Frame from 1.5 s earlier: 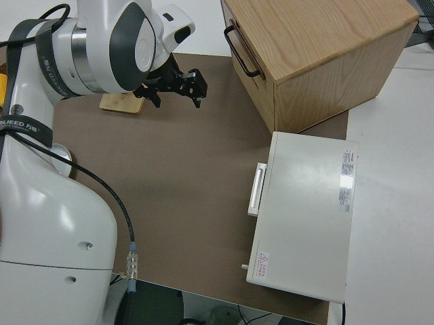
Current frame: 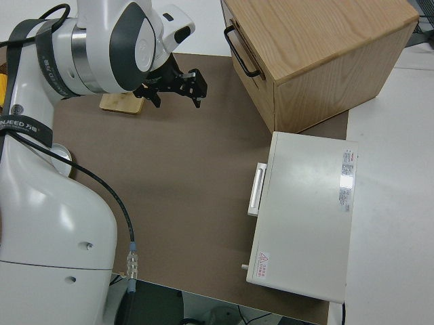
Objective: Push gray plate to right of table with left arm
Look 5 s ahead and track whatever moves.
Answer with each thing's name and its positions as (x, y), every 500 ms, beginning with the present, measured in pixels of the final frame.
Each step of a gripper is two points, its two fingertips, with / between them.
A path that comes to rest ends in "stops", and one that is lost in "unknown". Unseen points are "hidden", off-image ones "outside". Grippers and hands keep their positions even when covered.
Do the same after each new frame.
gray plate: (47, 169) (47, 169) (47, 169) (47, 169) (47, 169) (47, 169) (47, 169) (47, 169) (54, 170) (65, 172) (76, 174)
left gripper: (31, 146)/(24, 152) (30, 149)/(24, 156) (30, 152)/(24, 159) (29, 156)/(24, 164) (28, 160)/(25, 169) (28, 162)/(25, 171) (27, 164)/(26, 172) (27, 165)/(26, 172) (34, 166)/(33, 174) (45, 168)/(44, 176) (55, 171)/(55, 178)

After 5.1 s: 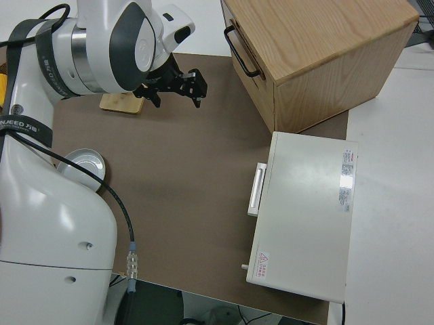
gray plate: (79, 175) (108, 180) (137, 186) (153, 188) (167, 190) stops
left gripper: (58, 171)/(58, 179) (86, 176)/(85, 185) (113, 181)/(113, 190) (129, 183)/(130, 193) (142, 184)/(144, 194) (142, 177)/(143, 187) (141, 171)/(143, 180) (121, 160)/(121, 169) (78, 144)/(75, 152) (37, 129)/(32, 137) (31, 138)/(25, 145)

